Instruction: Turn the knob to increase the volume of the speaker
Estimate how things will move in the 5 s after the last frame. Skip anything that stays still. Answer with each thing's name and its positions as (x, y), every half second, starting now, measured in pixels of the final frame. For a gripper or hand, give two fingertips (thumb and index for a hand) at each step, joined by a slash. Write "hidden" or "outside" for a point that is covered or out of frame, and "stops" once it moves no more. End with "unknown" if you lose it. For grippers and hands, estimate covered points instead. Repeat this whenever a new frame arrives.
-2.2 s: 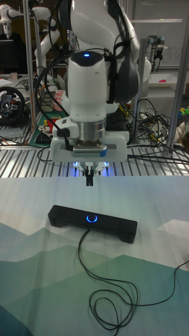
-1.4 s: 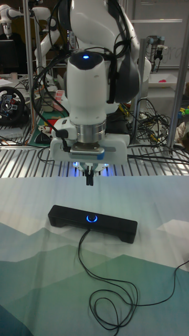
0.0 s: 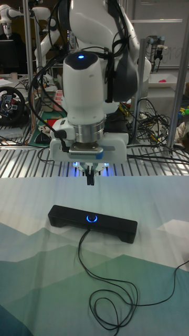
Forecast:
robot gripper: (89, 185)/(92, 185) (89, 185)/(93, 185) (89, 185)/(93, 185) (89, 185)/(93, 185) (89, 187)/(93, 187) (91, 198)/(94, 198) (92, 209)/(96, 209) (93, 213)/(96, 213) (93, 215)/(96, 215) stops

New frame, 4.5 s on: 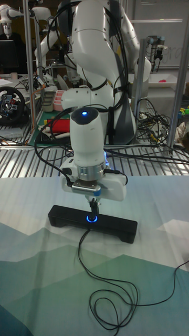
robot gripper: (93, 215)/(97, 216) (92, 214)/(96, 215) (91, 213)/(94, 214) (89, 212)/(93, 213) (89, 213)/(92, 213) (89, 213)/(93, 214) (89, 214)/(93, 215) (89, 215)/(93, 216) (89, 215)/(93, 216) (86, 215)/(97, 216) (81, 214)/(102, 217)

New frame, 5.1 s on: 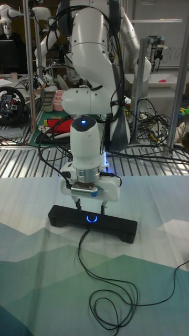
black speaker with blue-lit knob: (92, 223) (92, 224) (92, 224) (91, 229) (88, 242) (88, 245) stops
robot gripper: (80, 214)/(102, 217) (80, 214)/(103, 218) (79, 215)/(103, 218) (79, 216)/(104, 218) (79, 217)/(104, 219) (79, 218)/(105, 221) (80, 221)/(106, 224) (80, 223)/(107, 227) (79, 227)/(107, 230) (78, 231)/(106, 234) (77, 234)/(105, 236)
human hand: outside outside outside (131, 242)/(122, 222) (133, 251)/(121, 231) outside outside outside outside outside outside

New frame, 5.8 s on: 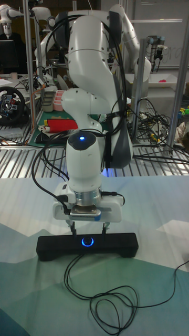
robot gripper: (75, 238)/(104, 240) (76, 239)/(102, 240) (78, 239)/(100, 241) (79, 240)/(98, 241) (81, 240)/(97, 241) (82, 241)/(95, 242) (84, 242)/(93, 242) (84, 241)/(93, 242) (84, 241)/(93, 242) stops

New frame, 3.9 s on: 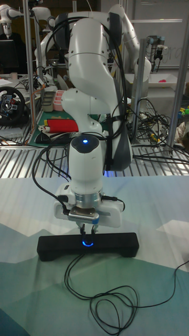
robot gripper: (84, 241)/(93, 242) (84, 240)/(92, 243) (85, 240)/(92, 243) (85, 239)/(92, 244) (86, 239)/(91, 244) (86, 238)/(91, 244) (87, 238)/(90, 244) (87, 238)/(90, 244) (87, 238)/(89, 244) stops

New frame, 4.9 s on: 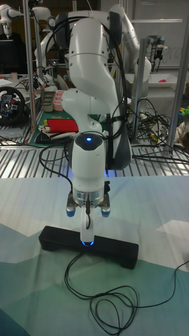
black speaker with blue-lit knob: (89, 246) (89, 247) (89, 247) (89, 247) (90, 247) (91, 247) (91, 247) (92, 247) stops
robot gripper: (88, 238)/(88, 244) (89, 238)/(87, 244) (89, 238)/(87, 244) (90, 238)/(86, 244) (90, 238)/(86, 245) (91, 236)/(86, 246) (92, 234)/(85, 247) (93, 232)/(85, 247) (94, 230)/(84, 248) (95, 229)/(84, 249) (93, 225)/(88, 247)

